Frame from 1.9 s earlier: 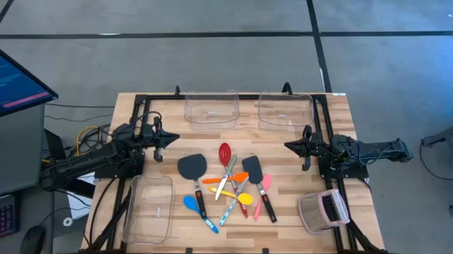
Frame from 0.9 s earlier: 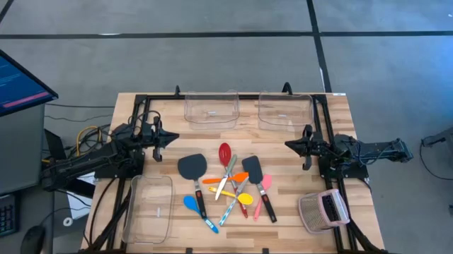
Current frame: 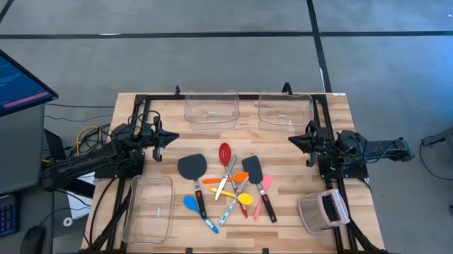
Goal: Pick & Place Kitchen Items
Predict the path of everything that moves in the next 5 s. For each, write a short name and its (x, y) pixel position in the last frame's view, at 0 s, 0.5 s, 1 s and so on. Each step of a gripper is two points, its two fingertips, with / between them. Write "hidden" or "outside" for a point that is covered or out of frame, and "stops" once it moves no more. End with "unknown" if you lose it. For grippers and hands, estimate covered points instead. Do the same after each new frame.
robot's right gripper: (288, 138)/(288, 138) (278, 139)/(278, 139) (273, 139)/(273, 139) (266, 160)/(266, 160) (267, 175)/(267, 175) (266, 183)/(266, 183) (261, 185)/(261, 185) (261, 189)/(264, 186) (262, 196)/(270, 190) (262, 198)/(270, 191) (264, 202)/(271, 195)

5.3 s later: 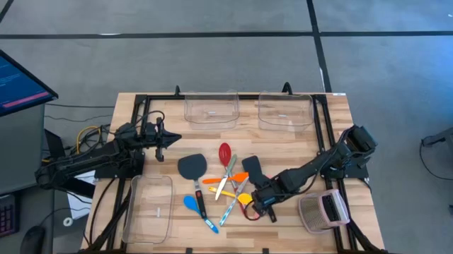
narrow black spatula: (259, 187) (259, 187) (259, 187) (255, 188) (258, 181) (263, 173) (263, 164) (263, 150) (272, 130) (282, 112) (291, 108)
robot's right gripper: (262, 204)/(269, 196) (263, 206)/(271, 198) (264, 212)/(271, 204) (267, 207)/(270, 204) (268, 207)/(271, 204) (276, 190)/(278, 187) (275, 179)/(277, 177) (274, 164)/(277, 162) (283, 143)/(286, 141) (296, 126)/(299, 123) (307, 120)/(309, 118)

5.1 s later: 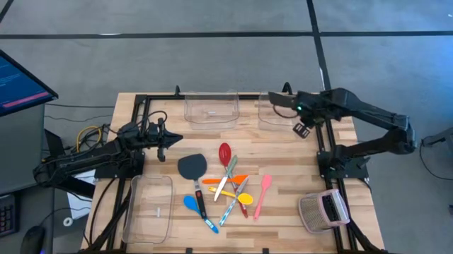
robot's right gripper: (304, 119)/(306, 117) (298, 115)/(300, 113) (300, 112)/(301, 110) (298, 114)/(302, 110) (306, 109)/(313, 103) (298, 126)/(300, 123) (277, 147)/(279, 144) (270, 146)/(271, 144) (262, 160)/(264, 158) (263, 172)/(264, 170) (252, 170)/(253, 167)

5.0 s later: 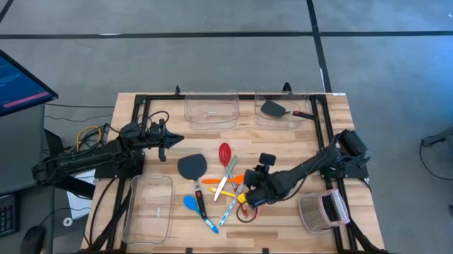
robot's left gripper: (184, 137)/(184, 137) (184, 137)/(184, 137) (184, 137)/(184, 137) (184, 145)/(184, 145) (196, 155)/(196, 155) (213, 172)/(213, 172) (219, 180)/(219, 181) (228, 186)/(228, 186) (235, 190)/(235, 190) (236, 199)/(236, 199) (236, 197)/(236, 197)
robot's right gripper: (252, 170)/(253, 167) (242, 183)/(242, 180) (232, 182)/(231, 179) (234, 181)/(234, 179) (237, 179)/(237, 179) (243, 178)/(243, 177) (251, 175)/(251, 175) (252, 160)/(252, 160) (264, 147)/(264, 147) (267, 144)/(267, 144) (266, 144)/(266, 144)

